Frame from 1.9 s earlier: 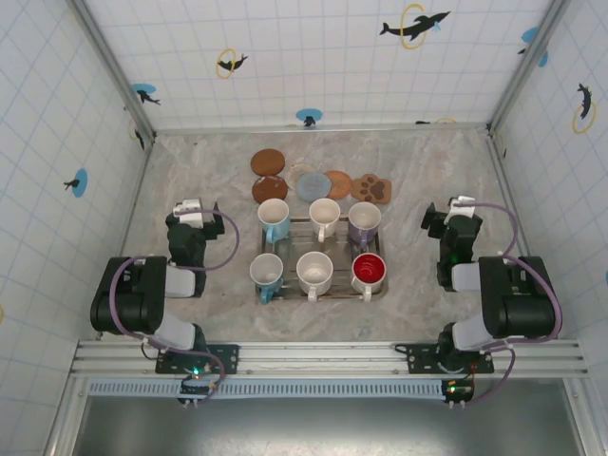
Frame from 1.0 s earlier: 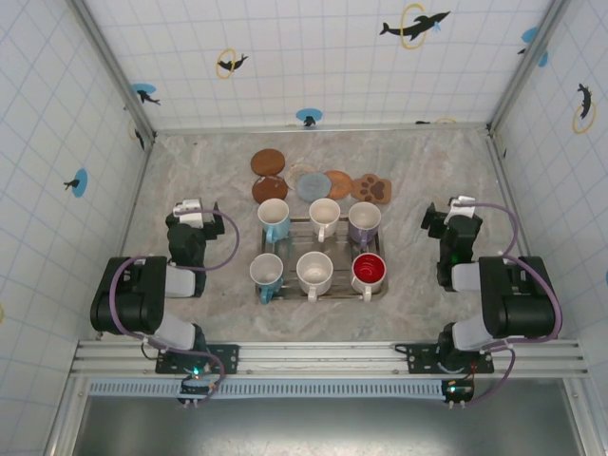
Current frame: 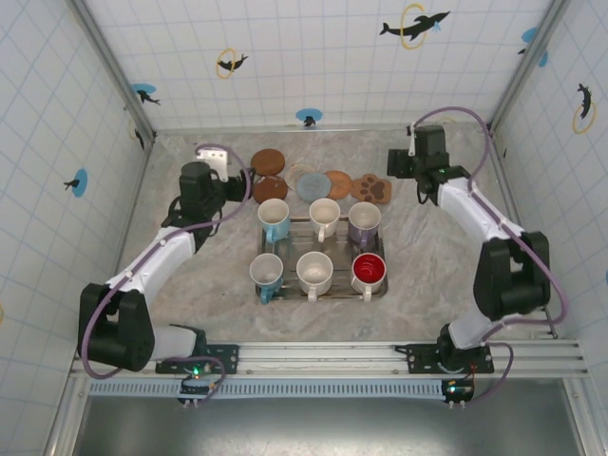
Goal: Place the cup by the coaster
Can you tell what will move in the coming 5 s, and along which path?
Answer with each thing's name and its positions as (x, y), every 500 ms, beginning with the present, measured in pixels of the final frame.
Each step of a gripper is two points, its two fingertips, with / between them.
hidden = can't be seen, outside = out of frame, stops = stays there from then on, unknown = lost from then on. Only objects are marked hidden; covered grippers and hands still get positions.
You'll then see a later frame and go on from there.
paw-print cork coaster: (371, 189) (371, 189) (371, 189) (371, 189) (373, 188) (377, 186) (385, 179) stops
robot's left gripper: (226, 167)/(253, 169) (243, 160)/(272, 163) (245, 161)/(274, 164) (246, 162)/(275, 165) (245, 164)/(274, 167) (244, 165)/(273, 168) (244, 162)/(273, 165) (243, 150)/(274, 152) (258, 129)/(288, 132) (264, 143)/(292, 147) (264, 150)/(291, 154)
robot's right gripper: (392, 157)/(423, 157) (371, 181)/(397, 180) (360, 186)/(385, 185) (355, 193)/(380, 191) (355, 193)/(380, 190) (364, 184)/(389, 183) (372, 174)/(397, 178) (375, 169)/(399, 175) (364, 141)/(391, 146) (362, 153)/(390, 158) (363, 158)/(391, 163)

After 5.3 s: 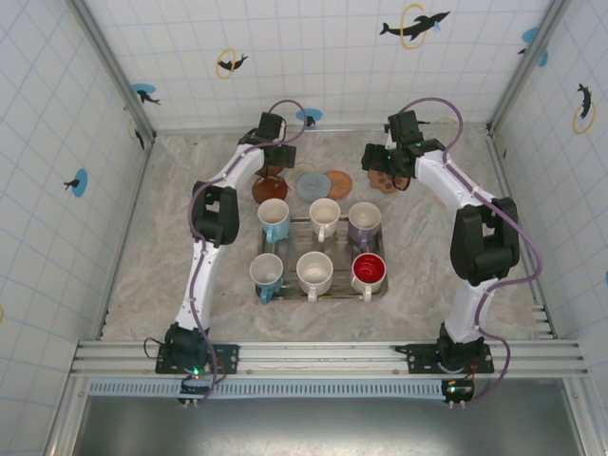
brown wooden coaster: (268, 162) (261, 165) (254, 167) (248, 171) (243, 174) stops
robot's left gripper: (264, 155)/(291, 159) (257, 155)/(283, 157) (250, 159)/(276, 162) (237, 167)/(263, 169) (235, 171)/(260, 172) (234, 169)/(260, 169) (234, 162)/(260, 158) (242, 192)/(265, 187) (247, 200)/(268, 195) (252, 202)/(270, 197) (257, 200)/(271, 196)
robot's right gripper: (363, 161)/(390, 166) (363, 162)/(390, 168) (359, 163)/(386, 169) (356, 164)/(384, 170) (351, 163)/(378, 169) (342, 158)/(369, 163) (309, 156)/(326, 157) (290, 177)/(299, 177) (288, 187)/(298, 188) (286, 193)/(296, 195) (281, 197)/(288, 199)

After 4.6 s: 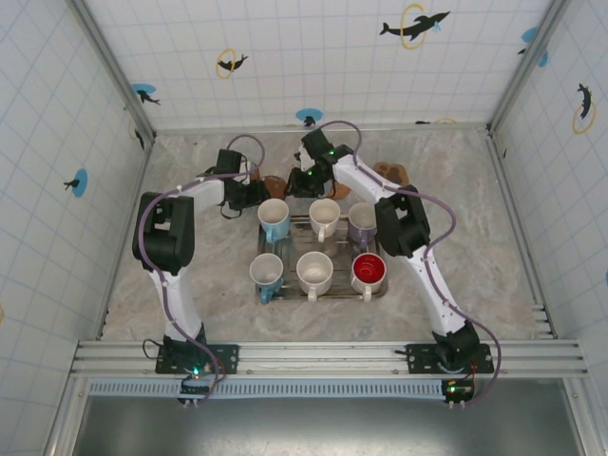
glossy dark brown coaster: (271, 190) (271, 185) (271, 180) (269, 175) stops
orange round coaster: (335, 185) (336, 186) (336, 187) (336, 187) (336, 187) (337, 186) (337, 186) (336, 186) (335, 185) (341, 182) (348, 178)
robot's left gripper: (253, 202)/(270, 197) (258, 200)/(271, 196) (259, 195)/(271, 191) (256, 194)/(268, 189) (253, 188)/(264, 183) (247, 159)/(260, 154) (278, 141)/(290, 140) (304, 151)/(308, 151) (307, 159)/(307, 159) stops
robot's right gripper: (285, 193)/(294, 196) (280, 197)/(287, 199) (275, 191)/(280, 193) (273, 185)/(278, 188) (272, 182)/(278, 186) (275, 159)/(284, 164) (339, 149)/(345, 150) (351, 179)/(351, 179) (344, 186)/(344, 186) (348, 184)/(348, 184) (359, 179)/(360, 179)

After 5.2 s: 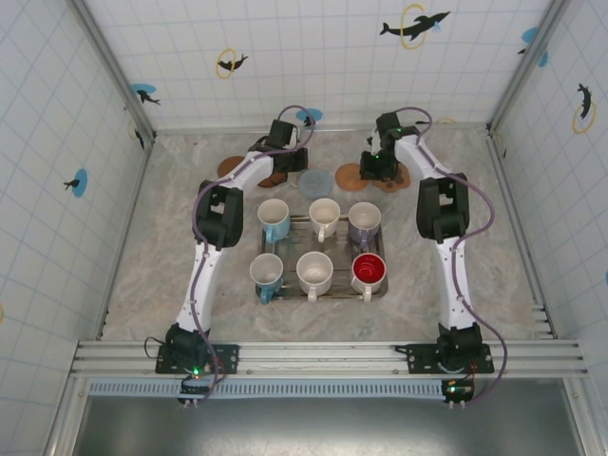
paw-print cork coaster: (390, 177) (396, 175) (400, 174) (404, 174) (404, 174) (404, 174) (405, 174) (407, 173) stops
blue-grey woven coaster: (316, 184) (316, 184) (316, 184) (316, 184) (316, 184) (316, 184) (324, 181) (333, 178) (339, 177) stops
orange round coaster: (351, 177) (359, 177) (363, 176) (368, 175) (368, 175) (368, 175) (368, 175) (371, 174) stops
robot's left gripper: (305, 163)/(306, 163) (305, 163)/(306, 163) (305, 163)/(306, 163) (306, 157)/(307, 157) (302, 159)/(304, 159) (298, 166)/(299, 166) stops
robot's right gripper: (363, 178)/(363, 178) (370, 176)/(370, 176) (378, 174)/(379, 174) (362, 167)/(362, 168) (318, 180)/(319, 180) (320, 189)/(321, 189) (332, 184)/(333, 184) (342, 178)/(342, 178) (348, 173)/(348, 173) (346, 168)/(346, 168) (343, 166)/(343, 166)

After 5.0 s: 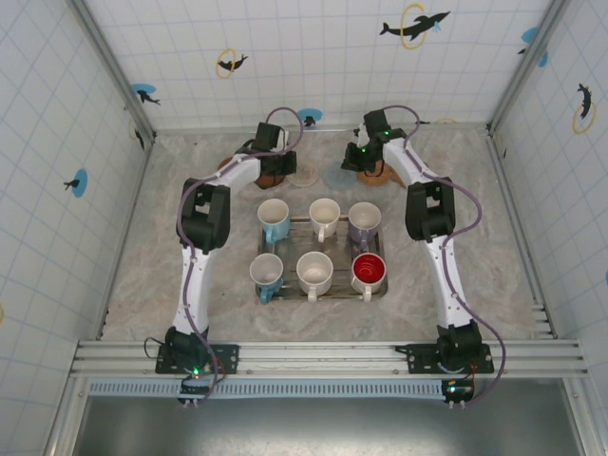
robot's left gripper: (295, 166)/(296, 166) (299, 163)/(300, 163) (301, 167)/(302, 167) (302, 170)/(303, 170) (302, 171)/(303, 171) (302, 166)/(304, 166) (300, 130)/(301, 129) (281, 134)/(283, 133) (275, 139)/(281, 139) (274, 145)/(283, 145) (277, 148)/(285, 148)
robot's right gripper: (343, 166)/(343, 166) (339, 157)/(339, 157) (341, 173)/(342, 173) (343, 176)/(343, 176) (343, 172)/(343, 172) (343, 171)/(343, 171) (344, 159)/(344, 159) (372, 151)/(377, 152) (417, 174)/(430, 179) (421, 170)/(436, 176) (423, 171)/(437, 178)

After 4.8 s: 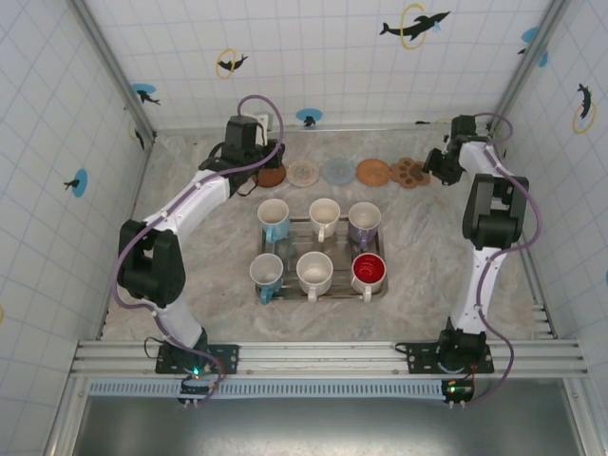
robot's left gripper: (276, 148)/(284, 148) (278, 149)/(286, 148) (279, 149)/(288, 149) (281, 150)/(290, 149) (274, 140)/(288, 140) (261, 140)/(278, 140) (250, 174)/(271, 175) (241, 181)/(265, 181) stops
robot's right gripper: (423, 169)/(438, 176) (420, 170)/(433, 177) (418, 167)/(429, 174) (417, 165)/(428, 172) (423, 149)/(435, 156) (395, 159)/(414, 164) (371, 161)/(394, 162) (363, 203)/(387, 201) (364, 233)/(388, 232) (356, 242)/(378, 242) (356, 241)/(370, 241)

